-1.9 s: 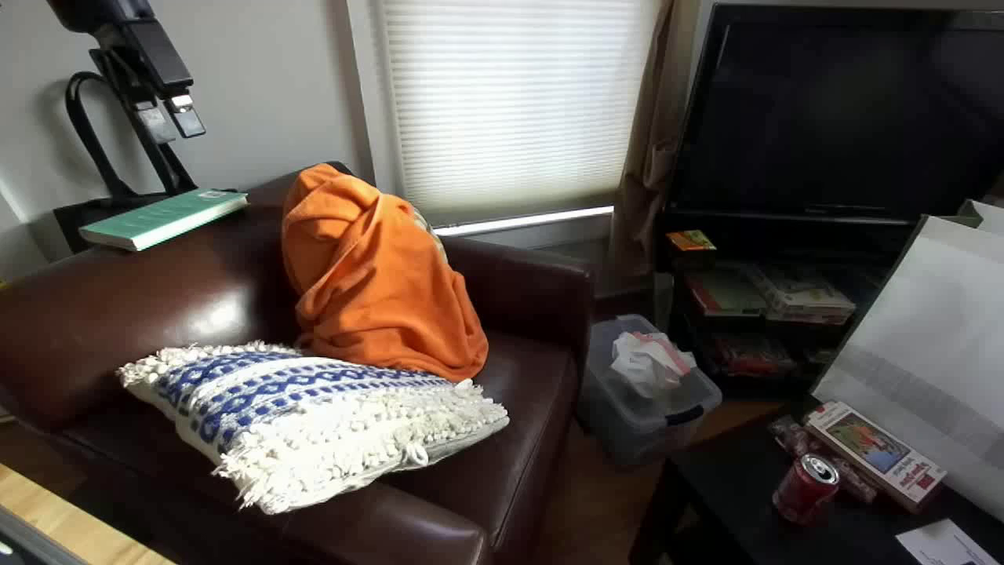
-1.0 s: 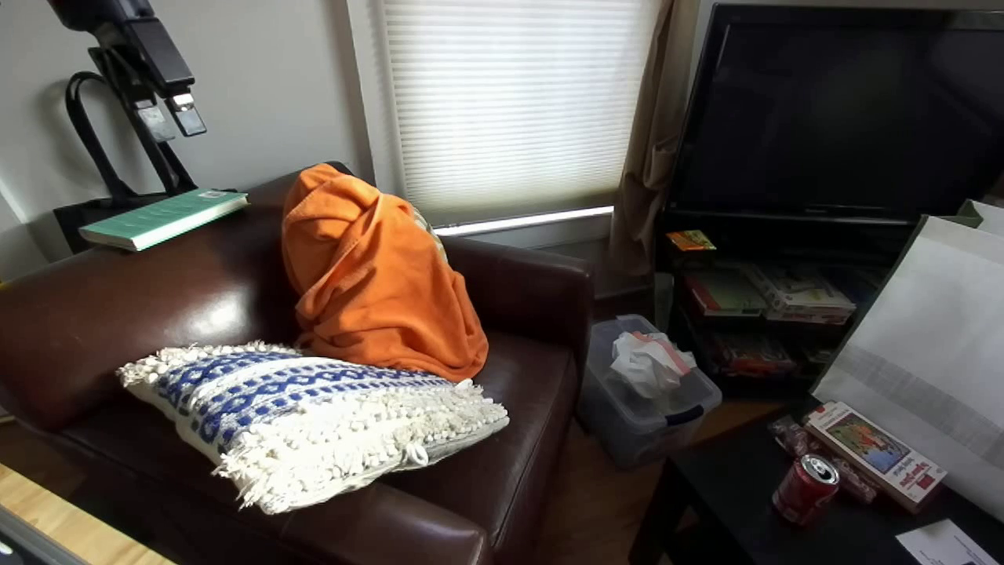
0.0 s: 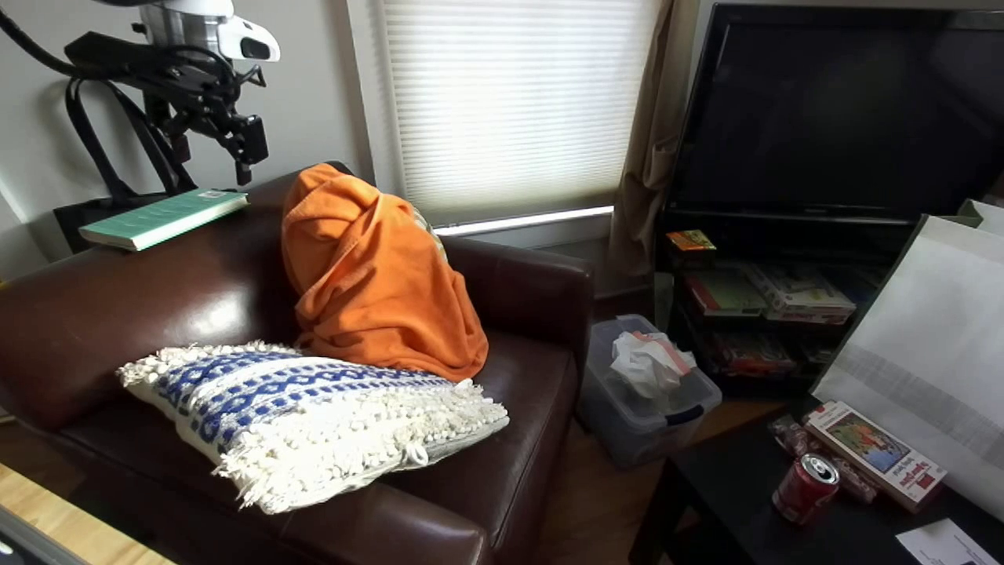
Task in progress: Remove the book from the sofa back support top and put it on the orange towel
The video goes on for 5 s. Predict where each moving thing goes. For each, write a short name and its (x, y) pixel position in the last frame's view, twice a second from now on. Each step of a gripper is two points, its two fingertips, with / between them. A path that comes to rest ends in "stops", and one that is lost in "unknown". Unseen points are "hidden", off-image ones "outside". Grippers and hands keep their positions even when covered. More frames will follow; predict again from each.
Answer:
gripper: (244, 183)/(186, 164) (229, 213)/(172, 191) (243, 210)/(184, 182) (229, 223)/(174, 194) (219, 222)/(165, 191) (227, 220)/(186, 182) (212, 235)/(183, 195) (207, 232)/(177, 192) (201, 233)/(169, 196) stops

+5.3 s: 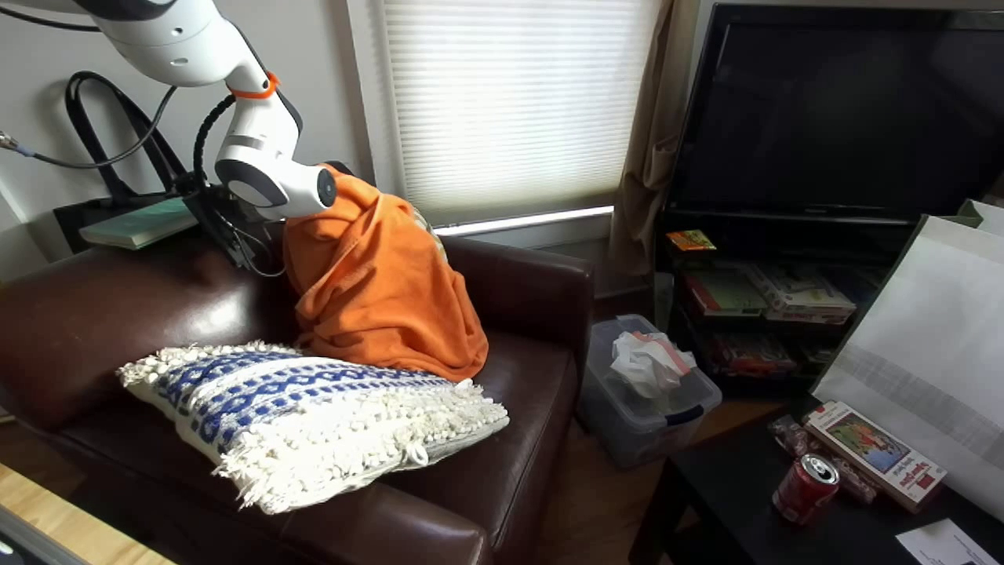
green book: (165, 218) (169, 206) (175, 193) (221, 178) (272, 162) hidden (348, 140) (350, 166) (355, 193) (347, 206) (326, 213)
gripper: (191, 227)/(168, 199) (183, 222)/(174, 211) (191, 201)/(182, 189) (203, 159)/(193, 146) (281, 167)/(274, 152) (329, 163)/(323, 147) (340, 152)/(335, 136) (345, 175)/(341, 161) (360, 198)/(359, 185) (339, 213)/(337, 200) (328, 227)/(325, 214)

